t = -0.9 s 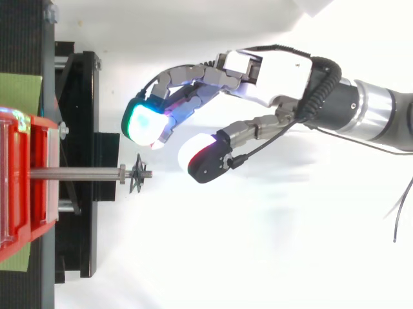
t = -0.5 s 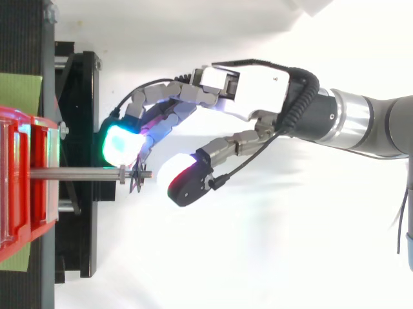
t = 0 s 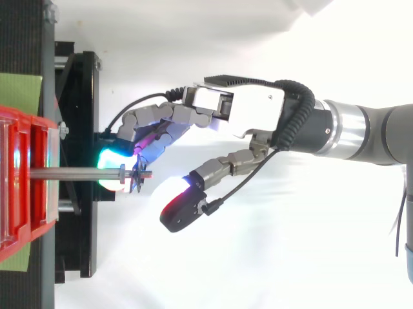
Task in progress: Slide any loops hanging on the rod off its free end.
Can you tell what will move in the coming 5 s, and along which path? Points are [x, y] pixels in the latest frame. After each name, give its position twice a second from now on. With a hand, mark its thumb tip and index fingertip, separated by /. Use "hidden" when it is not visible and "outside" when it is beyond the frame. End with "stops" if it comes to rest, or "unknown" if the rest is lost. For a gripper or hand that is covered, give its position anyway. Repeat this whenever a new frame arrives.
large black angular loop: [137, 173] [137, 173] [137, 173] [138, 173] [141, 173] [144, 174] [151, 171] [165, 165] [184, 158] [201, 155] [216, 154]
black rectangular loop: [137, 176] [137, 176] [137, 176] [138, 177] [140, 177] [142, 177] [149, 176] [161, 174] [180, 169] [200, 166] [218, 165]
small black angular loop: [139, 175] [139, 175] [139, 175] [140, 175] [143, 176] [146, 177] [151, 176] [162, 174] [182, 171] [201, 169] [216, 169]
robot hand with glowing fingertips: [156, 218]/[113, 187] [155, 217]/[114, 187] [153, 208]/[114, 182] [152, 202]/[117, 180] [154, 199]/[123, 184] [156, 196]/[130, 187] [161, 191]/[138, 186] [173, 185]/[156, 179] [194, 180]/[177, 172] [212, 180]/[195, 169] [227, 182]/[210, 167]

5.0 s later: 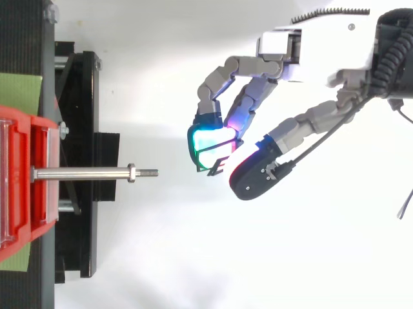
large black angular loop: [216, 154] [217, 153] [215, 151] [214, 150] [217, 152] [221, 153] [224, 155] stops
black rectangular loop: [218, 165] [219, 166] [228, 165] [215, 173] [211, 174] stops
robot hand with glowing fingertips: [227, 182]/[210, 167] [218, 170]/[208, 165] [221, 173]/[207, 162] [215, 161]/[208, 161] [216, 160]/[211, 162] [219, 163]/[213, 164] [223, 166]/[216, 166] stops

